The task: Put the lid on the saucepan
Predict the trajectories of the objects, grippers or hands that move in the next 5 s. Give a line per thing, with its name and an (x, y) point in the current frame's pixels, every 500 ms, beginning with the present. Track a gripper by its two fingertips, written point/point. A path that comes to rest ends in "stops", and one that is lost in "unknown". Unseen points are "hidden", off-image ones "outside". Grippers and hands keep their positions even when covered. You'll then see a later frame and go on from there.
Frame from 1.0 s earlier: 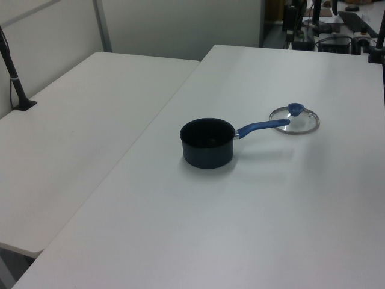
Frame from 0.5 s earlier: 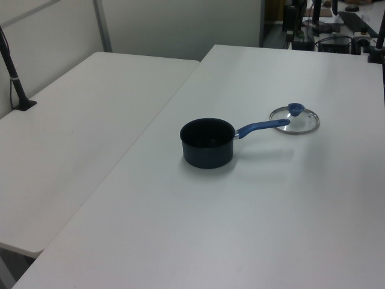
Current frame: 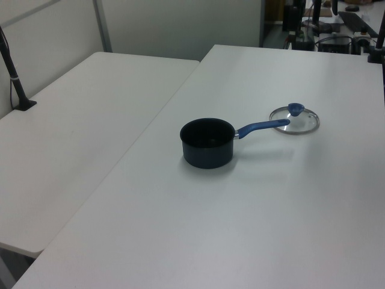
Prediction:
glass lid with blue knob: (294, 119) (294, 119) (294, 119) (294, 119) (294, 120) (293, 120) (292, 119) (278, 100) (254, 88) (236, 97) (223, 113)
gripper: (297, 31)/(292, 42) (300, 51)/(297, 63) (301, 91)/(290, 103) (303, 99)/(293, 110) (300, 103)/(290, 115) (299, 109)/(291, 118) (298, 108)/(291, 117) (284, 89)/(277, 97) (259, 72)/(250, 79) (242, 82)/(235, 90) (229, 101)/(223, 111)

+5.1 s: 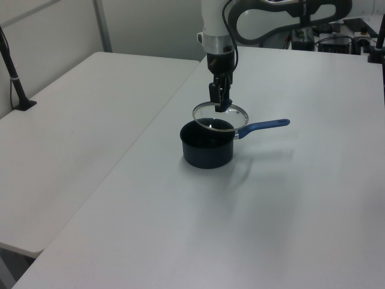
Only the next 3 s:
glass lid with blue knob: (221, 116) (207, 126) (205, 126) (209, 129) (209, 132) stops
gripper: (226, 102)/(219, 112) (213, 113)/(206, 123) (211, 113)/(204, 123) (215, 115)/(208, 125) (217, 115)/(207, 128) (221, 106)/(209, 120) (274, 54)/(260, 66)

